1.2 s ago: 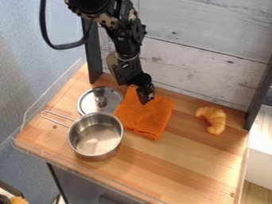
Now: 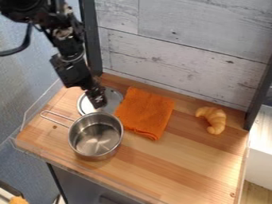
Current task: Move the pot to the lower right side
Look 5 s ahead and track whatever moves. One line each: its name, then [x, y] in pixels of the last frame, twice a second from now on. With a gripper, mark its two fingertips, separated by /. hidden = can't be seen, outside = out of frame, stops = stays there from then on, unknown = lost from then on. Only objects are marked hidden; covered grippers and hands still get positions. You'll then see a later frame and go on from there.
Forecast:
silver pot with wire handle: [95, 135] [95, 135] [95, 135] [95, 136] [96, 136] [105, 129] [130, 131] [169, 154] [186, 168] [196, 176] [196, 177]
black robot gripper: [101, 107]/[97, 94] [89, 119]/[87, 106] [91, 128]/[87, 115] [92, 130]/[89, 121] [92, 128]/[90, 122] [100, 121]/[97, 115] [123, 122]/[120, 116] [161, 142]/[158, 135] [178, 155]/[176, 149] [189, 164]/[187, 157] [191, 166]/[187, 153]

